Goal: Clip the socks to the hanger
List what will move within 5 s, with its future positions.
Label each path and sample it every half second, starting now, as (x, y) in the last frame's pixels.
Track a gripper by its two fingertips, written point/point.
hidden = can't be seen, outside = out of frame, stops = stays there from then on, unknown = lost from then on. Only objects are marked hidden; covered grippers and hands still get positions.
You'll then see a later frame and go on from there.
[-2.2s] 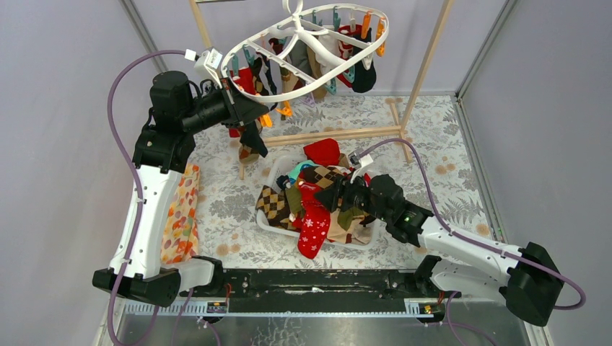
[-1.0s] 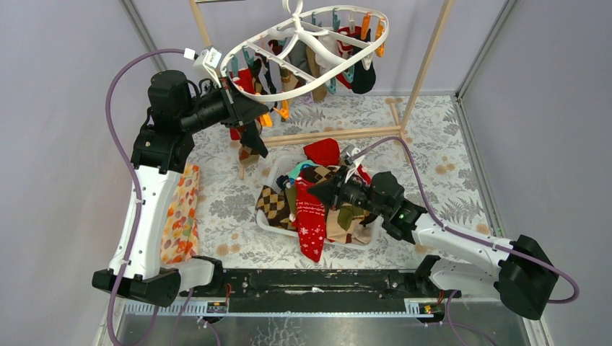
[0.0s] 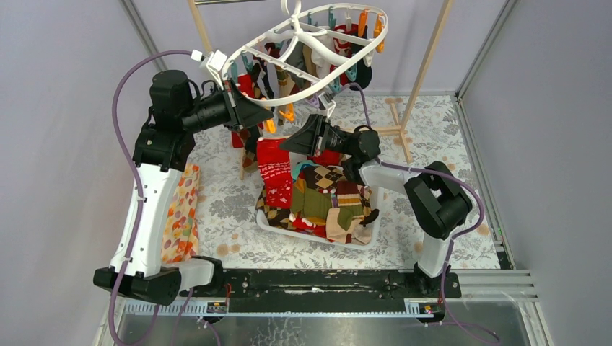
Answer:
red snowflake sock: (274, 172) (273, 164) (273, 162) (273, 159) (273, 156) (273, 152) (275, 155) (278, 152) (285, 141) (280, 142) (277, 140)
robot's left gripper: (272, 113)/(272, 113) (273, 113)/(273, 113) (273, 114)/(273, 114) (272, 114)/(272, 114) (273, 114)/(273, 114) (271, 114)/(274, 114) (263, 111)/(276, 113) (261, 131)/(273, 133) (264, 131)/(265, 131) (263, 140)/(271, 141) (265, 142)/(273, 143)
robot's right gripper: (278, 145)/(278, 145) (276, 139)/(276, 139) (277, 137)/(277, 137) (277, 132)/(277, 132) (277, 129)/(277, 129) (277, 127)/(277, 127) (278, 125)/(276, 124) (283, 127)/(276, 125) (293, 130)/(295, 121) (298, 133)/(305, 126) (300, 118)/(300, 109)

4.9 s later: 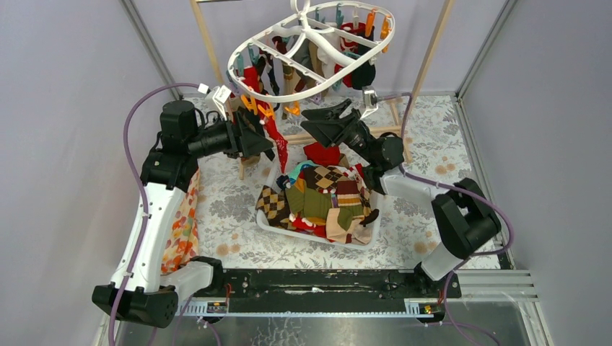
red snowflake sock: (277, 140) (279, 140) (280, 140) (280, 140) (268, 139) (255, 137) (254, 136) (254, 136) (252, 136) (251, 135) (247, 133)
robot's left gripper: (265, 142)/(274, 143) (264, 138)/(272, 139) (263, 137)/(272, 138) (261, 134)/(270, 136) (248, 118)/(262, 120) (255, 112)/(268, 109) (259, 104)/(271, 100) (259, 106)/(271, 101) (258, 106)/(269, 100) (264, 104)/(269, 101) (264, 100)/(265, 100)
robot's right gripper: (302, 121)/(303, 111) (298, 115)/(296, 107) (298, 112)/(296, 108) (299, 111)/(298, 109) (276, 119)/(278, 117) (262, 117)/(265, 114) (261, 118)/(264, 115) (260, 120)/(264, 117) (258, 119)/(261, 117) (257, 119)/(260, 117) (256, 141)/(279, 124)

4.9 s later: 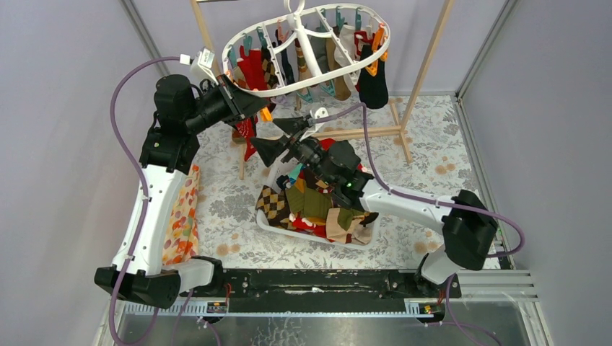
olive green striped sock: (306, 203) (306, 203) (306, 203) (302, 203) (298, 204) (293, 204) (308, 205) (318, 204) (316, 206) (314, 209) (314, 210)
red Santa sock: (308, 219) (308, 219) (308, 219) (309, 218) (311, 217) (313, 216) (305, 210) (299, 205) stops
robot's right gripper: (251, 137)/(273, 120) (293, 170)/(314, 155) (290, 211)/(300, 195) (293, 212)/(299, 199) (295, 202)/(295, 202) (287, 195)/(287, 195) (306, 194)/(306, 194) (336, 187)/(347, 181) (308, 199)/(315, 180) (311, 221)/(310, 200) (326, 223)/(324, 203)

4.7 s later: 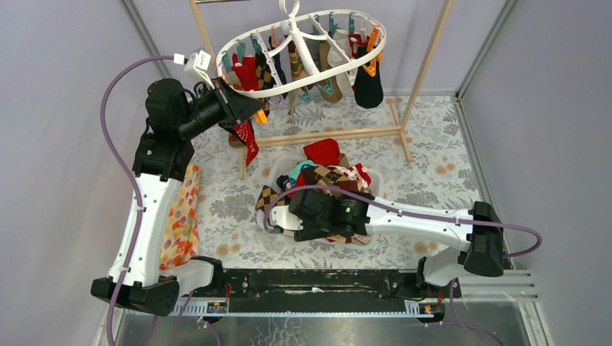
olive green striped sock: (314, 210) (314, 210) (314, 210) (312, 207) (304, 196) (294, 185) (285, 174) (280, 164) stops
robot's left gripper: (261, 102)/(262, 102) (261, 102)/(262, 102) (260, 103)/(261, 103) (260, 103)/(261, 103) (261, 104)/(262, 104) (264, 106)/(265, 106) (268, 109)/(269, 109) stops
robot's right gripper: (317, 224)/(315, 203) (321, 218)/(319, 202) (313, 219)/(311, 207) (299, 204)/(299, 204) (303, 165)/(303, 165) (289, 157)/(289, 157) (279, 148)/(279, 148) (278, 140)/(278, 140) stops

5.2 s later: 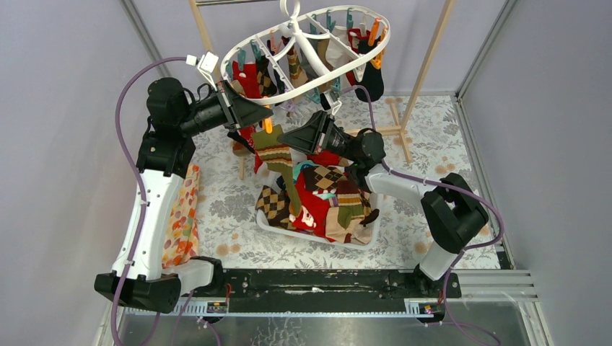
robot's left gripper: (272, 111)/(273, 111) (273, 111)/(273, 111) (273, 111)/(273, 111) (270, 111)/(274, 111) (266, 115)/(277, 117) (263, 120)/(271, 123) (261, 129)/(272, 132) (258, 129)/(274, 135) (257, 133)/(274, 140) (255, 132)/(272, 139) (249, 129)/(266, 135)
robot's right gripper: (278, 137)/(278, 137) (278, 133)/(278, 133) (280, 127)/(280, 127) (280, 127)/(280, 127) (280, 127)/(279, 127) (285, 133)/(285, 132) (291, 133)/(300, 131) (290, 135)/(301, 133) (292, 137)/(302, 134) (293, 134)/(302, 129) (298, 140)/(305, 135)

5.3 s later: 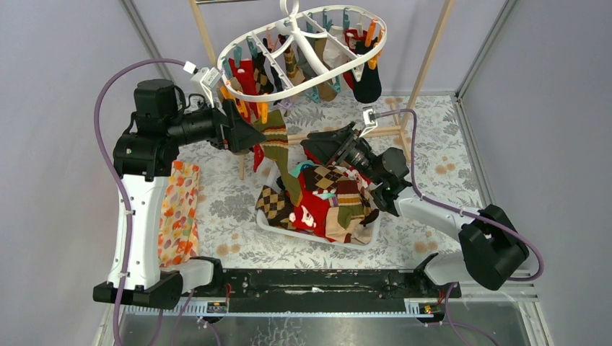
red snowflake sock: (255, 141) (258, 141) (259, 141) (259, 141) (258, 140) (256, 139) (255, 138) (254, 139) (246, 130) (246, 132) (247, 135)
robot's left gripper: (248, 130)/(265, 135) (248, 131)/(264, 138) (247, 132)/(264, 139) (247, 132)/(264, 139) (247, 132)/(264, 139) (248, 131)/(264, 138) (248, 130)/(264, 137) (248, 129)/(264, 137) (248, 129)/(264, 136) (253, 122)/(267, 125) (260, 103)/(271, 103)
robot's right gripper: (302, 140)/(308, 134) (290, 115)/(291, 107) (292, 110)/(291, 104) (294, 105)/(291, 100) (293, 102)/(292, 101) (289, 114)/(286, 108) (286, 113)/(284, 107) (283, 110)/(281, 105) (288, 113)/(287, 112) (269, 122)/(268, 120) (264, 120)/(264, 119)

